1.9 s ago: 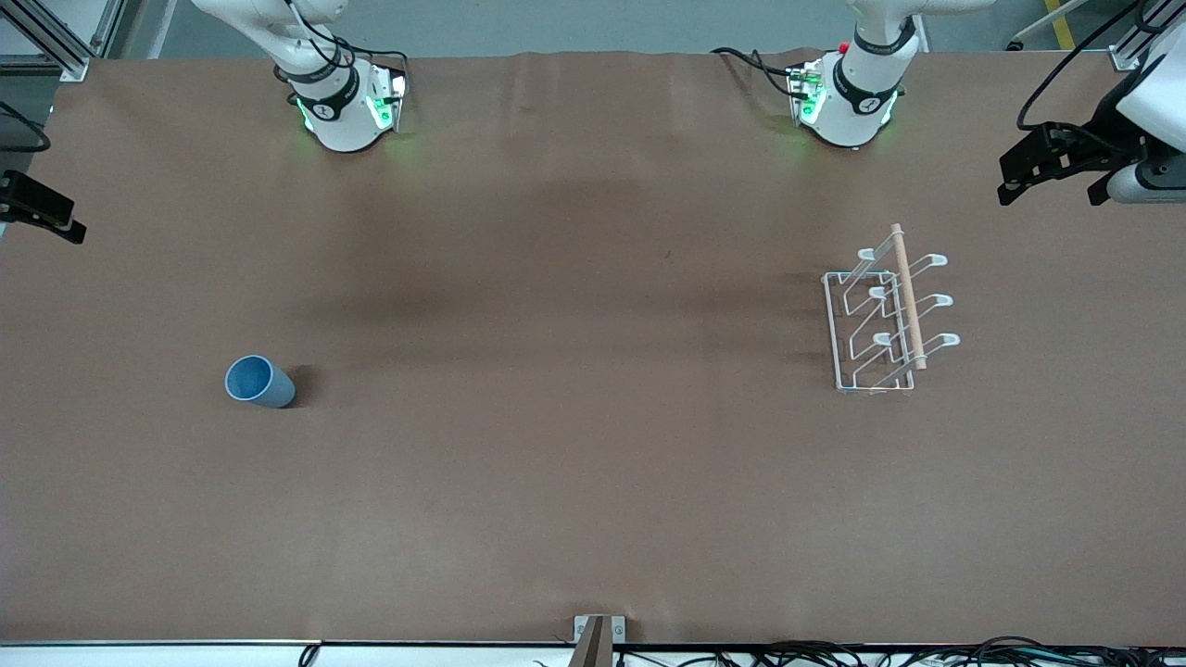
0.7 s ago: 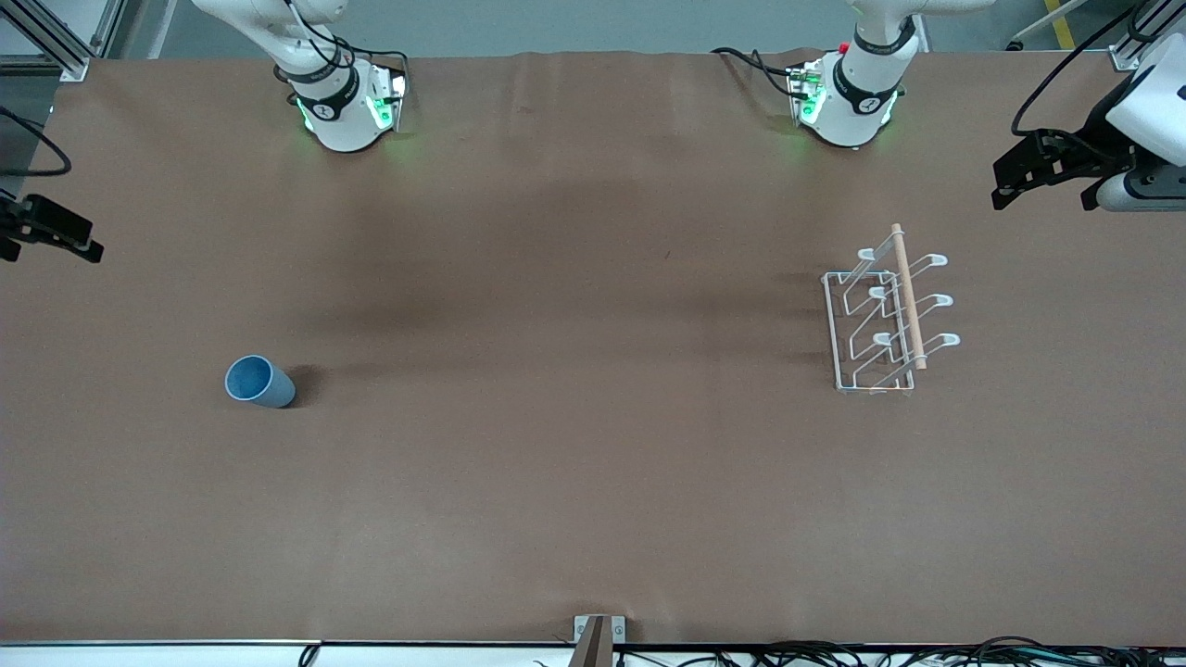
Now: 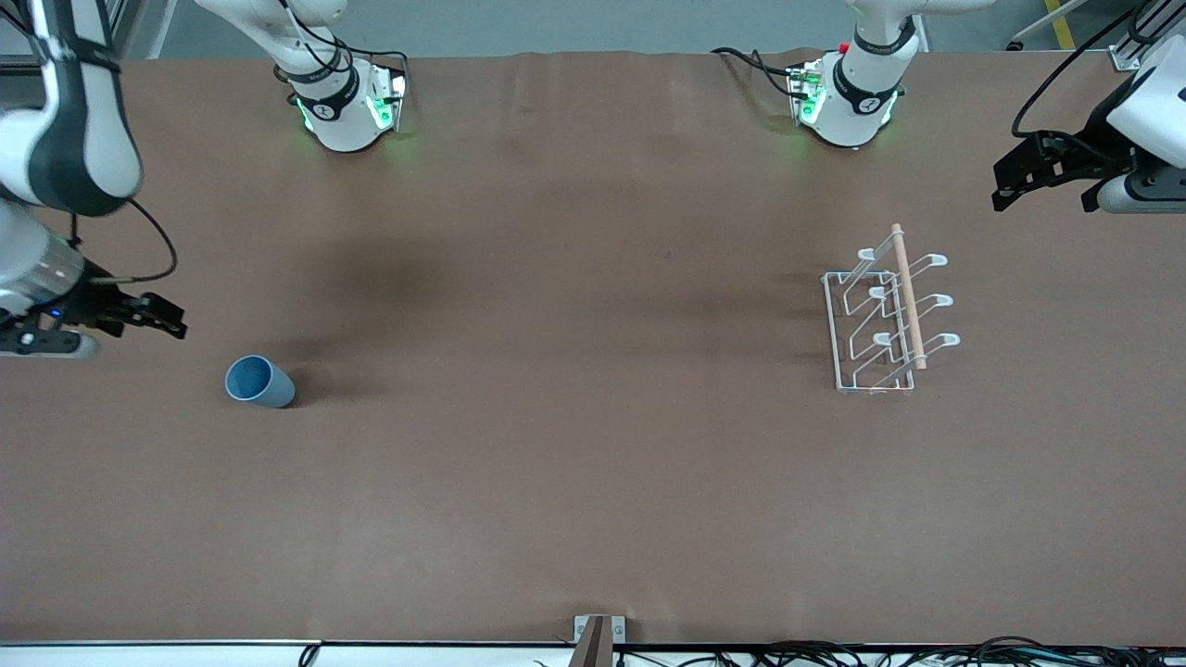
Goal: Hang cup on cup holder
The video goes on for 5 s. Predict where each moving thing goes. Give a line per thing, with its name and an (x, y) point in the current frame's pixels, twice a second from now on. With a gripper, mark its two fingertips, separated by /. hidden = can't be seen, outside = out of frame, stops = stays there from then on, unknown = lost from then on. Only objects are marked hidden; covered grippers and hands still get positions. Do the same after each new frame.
blue cup: (259, 382) (259, 382) (259, 385) (259, 382) (261, 375) (321, 357) (423, 320) (504, 291) (545, 256) (552, 241) (550, 242)
robot's left gripper: (999, 205)/(1082, 205) (999, 205)/(1082, 206) (999, 205)/(1082, 206) (1000, 206)/(1083, 206) (994, 207)/(1076, 208) (992, 209)/(1073, 210) (873, 222)/(949, 238) (697, 202)/(763, 240) (585, 196)/(633, 249) (559, 199)/(597, 255) (557, 205)/(591, 260)
robot's right gripper: (124, 332)/(182, 333) (189, 355)/(239, 355) (215, 372)/(253, 373) (233, 380)/(243, 381) (237, 378)/(239, 378) (298, 363)/(300, 362) (402, 329)/(404, 329) (492, 298)/(494, 298) (531, 263)/(533, 262) (542, 246)/(543, 246) (543, 245)/(543, 244)

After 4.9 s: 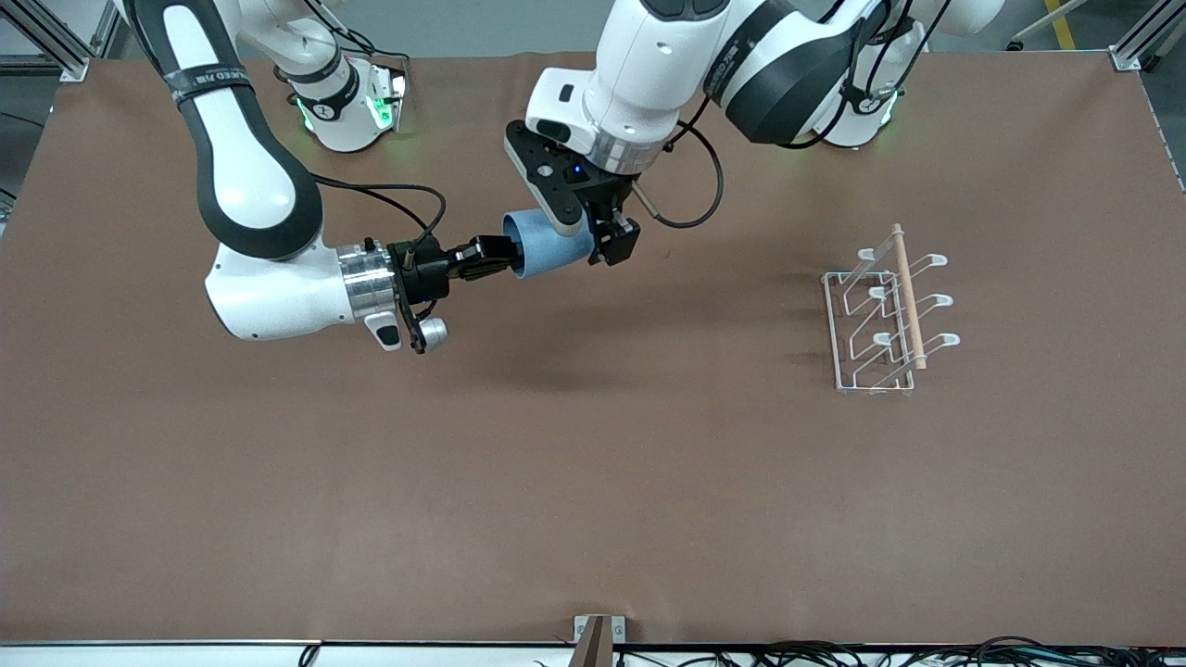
blue cup: (550, 241) (546, 245) (559, 252) (649, 276) (739, 300) (843, 304) (904, 316) (906, 339) (898, 341) (891, 342) (881, 343)
robot's left gripper: (557, 203)/(593, 259) (550, 221)/(579, 271) (545, 232)/(569, 275) (586, 247)/(610, 288) (729, 268)/(757, 310) (857, 274)/(883, 317) (922, 291)/(939, 335) (929, 317)/(939, 361) (925, 315)/(933, 360) (917, 317)/(924, 361) (910, 317)/(918, 359)
robot's right gripper: (543, 245)/(543, 245) (542, 247)/(543, 246) (537, 253)/(538, 252) (517, 263)/(528, 252) (412, 308)/(437, 299) (271, 333)/(317, 324) (115, 317)/(178, 310) (31, 296)/(107, 287) (2, 237)/(85, 235) outside/(46, 220) outside/(61, 226)

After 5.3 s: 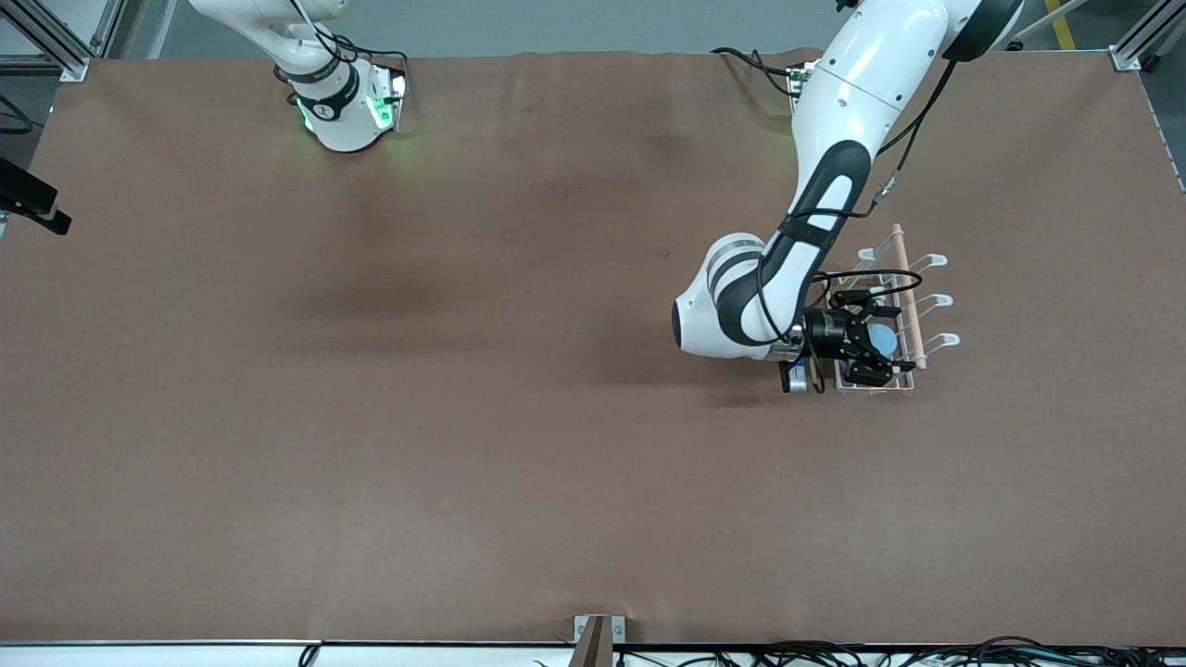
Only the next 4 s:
robot's left gripper: (902, 314)/(916, 364) (893, 317)/(922, 362) (886, 305)/(952, 329) (865, 278)/(944, 273) (964, 257)/(1052, 242) (957, 250)/(1042, 237) (1012, 219)/(1093, 211) (993, 194)/(1072, 193) (990, 196)/(1070, 196)

